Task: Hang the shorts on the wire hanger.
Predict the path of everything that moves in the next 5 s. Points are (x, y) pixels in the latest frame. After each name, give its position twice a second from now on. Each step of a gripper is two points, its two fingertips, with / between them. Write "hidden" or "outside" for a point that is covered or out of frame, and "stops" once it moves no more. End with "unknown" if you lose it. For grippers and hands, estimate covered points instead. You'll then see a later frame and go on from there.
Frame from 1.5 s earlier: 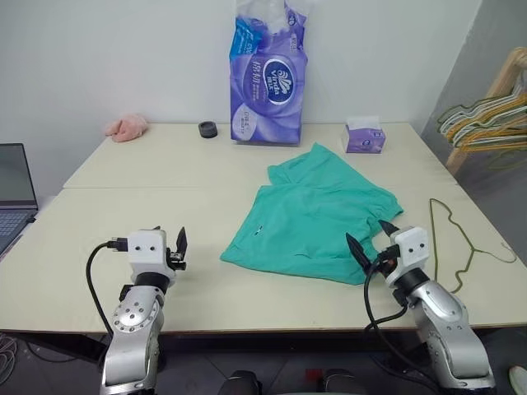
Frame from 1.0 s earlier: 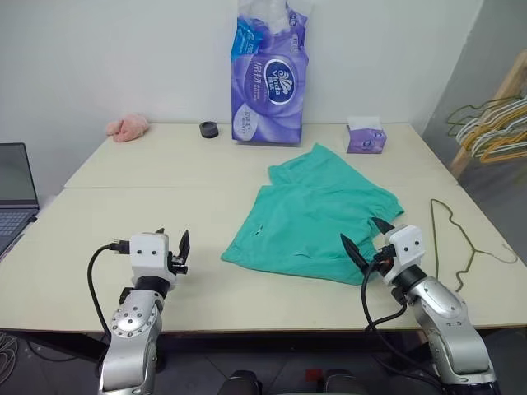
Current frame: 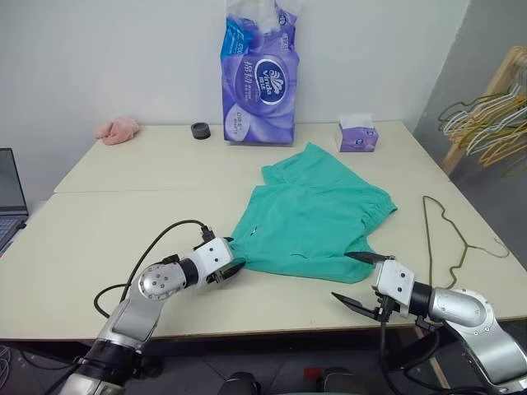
green shorts: (310, 221) (310, 221) (311, 221) (301, 200) (263, 45) (244, 202) (267, 248) (274, 250) (282, 252) (276, 255) (268, 258)
olive green wire hanger: (453, 243) (449, 241) (446, 240) (440, 235) (440, 233) (410, 216) (437, 235) (442, 238) (447, 241) (440, 238) (428, 236)
left gripper: (234, 239)/(246, 263) (245, 261)/(254, 278) (256, 284)/(261, 293) (259, 210)/(260, 213) outside (201, 273)/(203, 278) (203, 331)/(203, 338) (222, 297)/(223, 326) (256, 241)/(265, 281) (279, 223)/(288, 264) (287, 225)/(293, 268)
right gripper: (331, 292)/(343, 253) (346, 276)/(353, 251) (361, 260)/(363, 249) (317, 174)/(317, 170) (295, 7)/(295, 2) (290, 205)/(290, 202) (316, 277)/(315, 273) (335, 269)/(332, 250) (356, 236)/(361, 213) (425, 234)/(451, 226) (423, 245)/(441, 237)

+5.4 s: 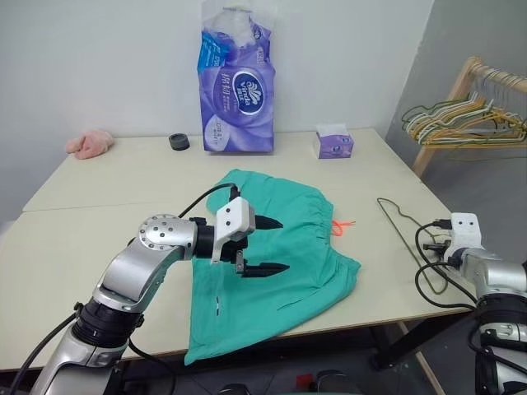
olive green wire hanger: (422, 242) (400, 202) (306, 196) (282, 208) (278, 210) (275, 211) (287, 223) (291, 232) (291, 238) (353, 225) (389, 233)
left gripper: (283, 225)/(290, 267) (225, 187)/(245, 211) (231, 208)/(245, 228) (246, 239)/(254, 263) (246, 245)/(252, 261) (246, 249)/(250, 256) (249, 250)/(251, 256) (252, 253)/(254, 259) (259, 243)/(262, 256) (223, 232)/(229, 244) (215, 224)/(223, 235)
right gripper: (423, 246)/(427, 243) (414, 203)/(418, 199) (329, 183)/(329, 179) (305, 194)/(305, 189) (311, 210)/(312, 192) (319, 226)/(322, 194) (334, 251)/(336, 212) (335, 255)/(335, 235) (336, 257)/(336, 249) (375, 267)/(377, 263) (403, 285)/(404, 281)

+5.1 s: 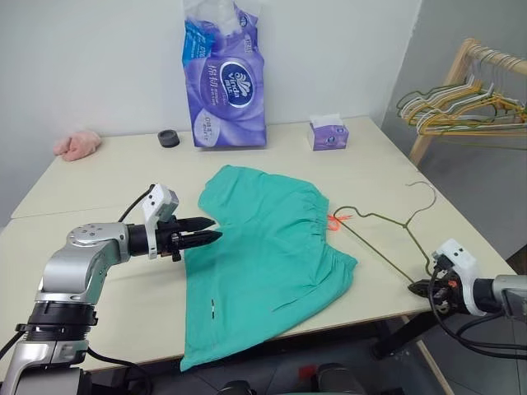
green shorts: (263, 261) (262, 261) (259, 262) (260, 258) (255, 247) (248, 250) (242, 244) (237, 254) stops
olive green wire hanger: (394, 235) (371, 228) (354, 235) (328, 210) (314, 184) (312, 191) (278, 179) (245, 200) stops
left gripper: (216, 222)/(223, 234) (213, 221)/(221, 232) (209, 217)/(218, 229) (207, 215)/(216, 227) (205, 205)/(217, 218) (199, 192)/(221, 211) (176, 165)/(202, 187) (194, 180)/(203, 219) (200, 199)/(206, 223) (205, 217)/(209, 228) (207, 223)/(209, 228)
right gripper: (408, 289)/(408, 285) (385, 280)/(386, 276) (372, 286)/(373, 283) (338, 257)/(338, 253) (320, 224)/(320, 220) (313, 226)/(313, 222) (300, 216)/(301, 212) (287, 218)/(287, 214) (318, 230)/(319, 215) (349, 243)/(351, 216) (345, 261)/(348, 232)

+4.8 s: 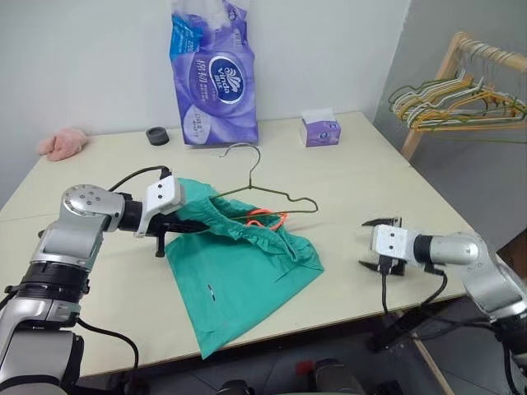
green shorts: (236, 258) (237, 257) (240, 255) (246, 254) (252, 255) (256, 256) (258, 253) (264, 247) (273, 244) stops
olive green wire hanger: (246, 198) (246, 196) (242, 195) (238, 199) (240, 209) (244, 210) (250, 215) (260, 223) (271, 224) (276, 229) (278, 230)
left gripper: (207, 224)/(209, 229) (207, 222)/(209, 226) (203, 223)/(206, 227) (197, 229)/(201, 234) (196, 236)/(199, 241) (197, 233)/(200, 237) (201, 232)/(203, 236) (212, 238)/(214, 242) (227, 241)/(229, 245) (231, 246)/(233, 250) (233, 246)/(234, 250)
right gripper: (358, 262)/(361, 225) (325, 259)/(328, 243) (311, 249)/(314, 245) (324, 236)/(326, 232) (331, 234)/(333, 230) (334, 231)/(336, 228) (330, 227)/(332, 223) (323, 225)/(326, 218) (334, 237)/(341, 218) (340, 249)/(348, 218) (327, 248)/(329, 215)

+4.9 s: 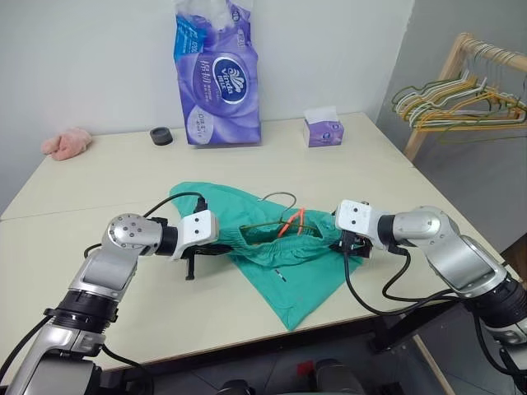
green shorts: (275, 245) (275, 245) (276, 246) (278, 248) (280, 250) (284, 251) (289, 253) (292, 255) (303, 257) (355, 256) (443, 234)
olive green wire hanger: (278, 230) (279, 230) (281, 229) (284, 234) (288, 236) (292, 238) (303, 239) (311, 237) (326, 230) (401, 215) (501, 206)
left gripper: (232, 246)/(234, 250) (234, 247)/(236, 251) (235, 246)/(237, 250) (233, 230)/(237, 248) (223, 223)/(229, 246) (217, 224)/(219, 237) (215, 223)/(214, 231) (215, 223)/(216, 236) (225, 217)/(231, 235) (273, 204)/(278, 227) (357, 197)/(357, 225)
right gripper: (329, 247)/(331, 214) (321, 253)/(323, 221) (314, 249)/(314, 232) (316, 246)/(315, 239) (322, 247)/(322, 242) (325, 251)/(326, 245) (332, 255)/(333, 250) (337, 257)/(338, 253) (347, 258)/(348, 254) (406, 256)/(407, 251) (487, 250)/(489, 245)

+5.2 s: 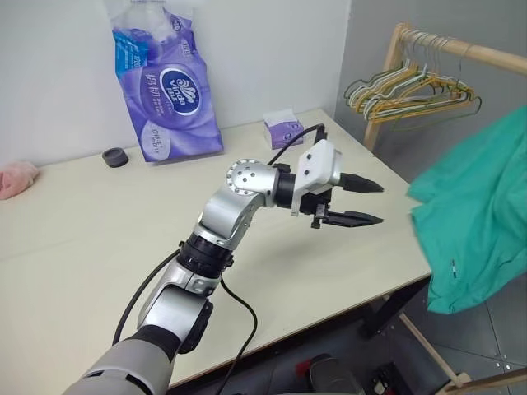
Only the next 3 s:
green shorts: (484, 212) (502, 247) (501, 257) (497, 263) (471, 301) (424, 377) hidden
left gripper: (385, 190)/(384, 221) (427, 174)/(427, 210) (478, 161)/(476, 200) (463, 157)/(464, 192) (321, 165)/(335, 182) (166, 217)/(188, 217) (146, 218)/(168, 218)
right gripper: outside outside outside outside (377, 165)/(419, 143) (315, 204)/(343, 186) (296, 205)/(322, 188)

